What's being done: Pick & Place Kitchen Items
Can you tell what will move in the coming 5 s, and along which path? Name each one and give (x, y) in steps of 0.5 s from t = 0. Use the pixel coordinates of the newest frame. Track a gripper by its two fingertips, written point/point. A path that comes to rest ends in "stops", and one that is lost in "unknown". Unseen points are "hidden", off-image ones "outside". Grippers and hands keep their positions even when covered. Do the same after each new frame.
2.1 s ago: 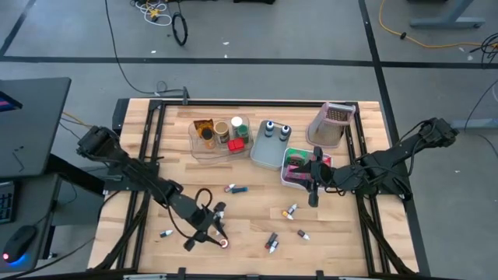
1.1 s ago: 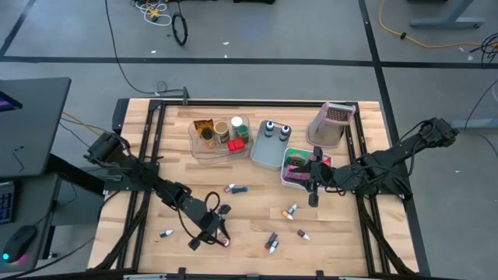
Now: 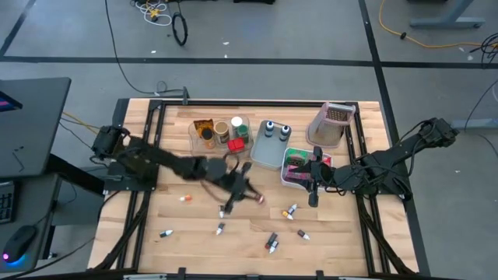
red bottle with white cap: (259, 199) (270, 143) hidden hidden hidden hidden (272, 131) stops
robot's left gripper: (261, 196)/(260, 199) (271, 134)/(271, 136) (273, 131)/(274, 133) (274, 124)/(275, 126) (273, 124)/(274, 127) (271, 120)/(274, 126) (260, 135)/(261, 143) (220, 164)/(220, 174) (218, 177)/(218, 186) (222, 184)/(221, 193) (241, 187)/(241, 195)
robot's right gripper: (288, 178)/(289, 171) (288, 178)/(289, 171) (287, 178)/(288, 171) (287, 178)/(288, 171) (287, 178)/(288, 171) (287, 178)/(288, 171) (287, 178)/(288, 171) (287, 178)/(288, 171) (286, 186)/(286, 179) (275, 204)/(274, 197) (266, 191)/(267, 183)

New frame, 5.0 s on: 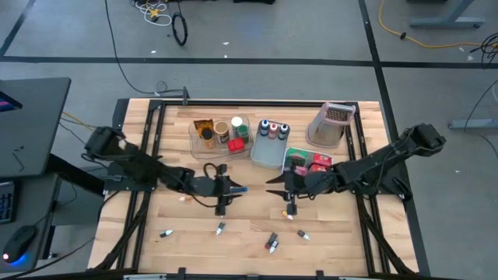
dark tube with blue cap: (240, 190) (240, 190) (240, 190) (241, 189) (250, 181) (266, 154) (266, 144) (268, 145) (270, 143) (272, 142) (272, 147)
robot's left gripper: (242, 187)/(242, 195) (242, 185)/(242, 194) (239, 185)/(239, 193) (242, 188)/(242, 194) (251, 183)/(252, 186) (272, 147)/(272, 150) (267, 144)/(268, 147) (270, 145)/(271, 148) (268, 142)/(269, 149) (254, 141)/(255, 149) (233, 159)/(235, 165)
robot's right gripper: (266, 191)/(266, 183) (264, 189)/(265, 178) (264, 190)/(265, 178) (263, 190)/(265, 177) (264, 190)/(265, 178) (264, 190)/(265, 178) (264, 190)/(265, 178) (264, 190)/(265, 177) (264, 190)/(265, 177) (266, 194)/(266, 182) (268, 202)/(266, 189)

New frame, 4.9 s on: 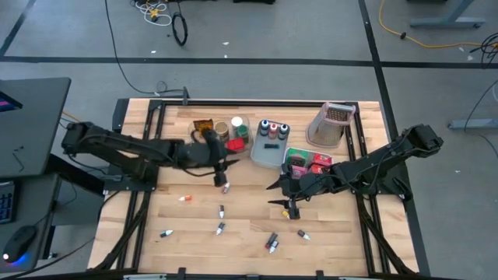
small purple dropper bottle: (226, 187) (226, 187) (226, 187) (227, 188) (229, 188) (241, 183) (251, 173) (258, 160) (265, 150) hidden hidden
robot's left gripper: (237, 154)/(239, 160) (225, 178)/(227, 183) (225, 182)/(228, 186) (227, 186)/(230, 190) (228, 186)/(229, 191) (236, 185)/(237, 189) (259, 157)/(260, 161) (262, 147)/(263, 152) (267, 147)/(267, 151) (267, 150)/(267, 155) (260, 145)/(262, 154)

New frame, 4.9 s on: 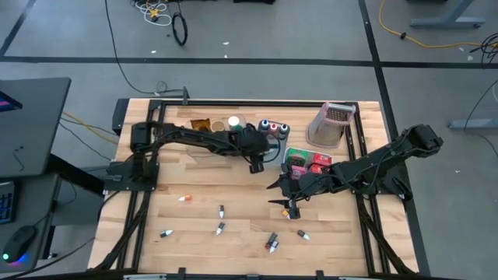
small dark dropper bottle: hidden hidden hidden (293, 208) hidden hidden (273, 198) hidden hidden hidden hidden
robot's left gripper: (262, 145)/(264, 154) (251, 142)/(253, 152) (226, 146)/(229, 157) (220, 140)/(225, 150) stops
robot's right gripper: (268, 201)/(267, 189) (272, 202)/(271, 190) (293, 212)/(291, 200) (296, 216)/(291, 206) (296, 216)/(289, 207) (296, 214)/(290, 207) (287, 212)/(285, 208) (257, 167)/(257, 162) (270, 147)/(269, 142) (269, 148)/(268, 140) (266, 159)/(265, 150)

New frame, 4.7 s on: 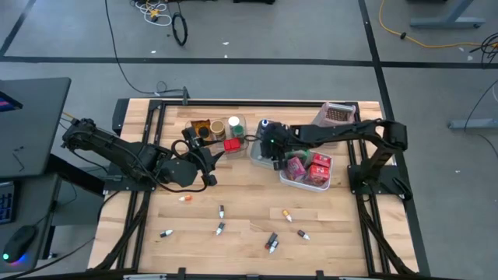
robot's left gripper: (220, 140)/(224, 150) (220, 141)/(224, 151) (220, 142)/(225, 152) (221, 142)/(225, 152) (221, 142)/(225, 152) (221, 141)/(224, 151) (227, 159)/(227, 170) (231, 162)/(231, 173) (232, 162)/(232, 173) stops
robot's right gripper: (267, 153)/(266, 144) (266, 177)/(266, 167) (283, 217)/(284, 208) (287, 218)/(292, 212) (288, 217)/(293, 210) (288, 215)/(291, 210) (283, 216)/(284, 213) (261, 184)/(263, 180) (267, 140)/(269, 136) (266, 140)/(268, 137) (266, 144)/(268, 137)

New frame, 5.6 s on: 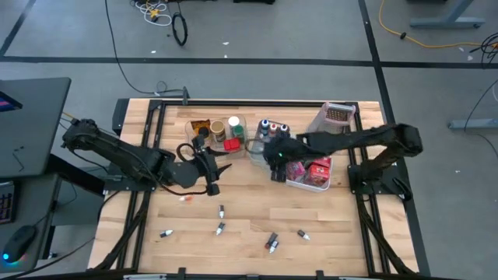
robot's left gripper: (228, 153)/(231, 164) (229, 157)/(232, 167) (230, 159)/(234, 169) (230, 152)/(234, 161) (231, 152)/(235, 162) (231, 152)/(235, 162) (230, 148)/(234, 158) (222, 141)/(227, 151) (222, 142)/(226, 152) (221, 141)/(226, 151) (225, 148)/(228, 159)
robot's right gripper: (267, 164)/(268, 154) (281, 219)/(278, 209) (301, 229)/(302, 219) (306, 234)/(308, 225) (301, 238)/(304, 230) (303, 236)/(304, 230) (284, 224)/(284, 219) (256, 173)/(255, 168) (264, 142)/(264, 138) (262, 142)/(263, 136) (241, 144)/(242, 137)

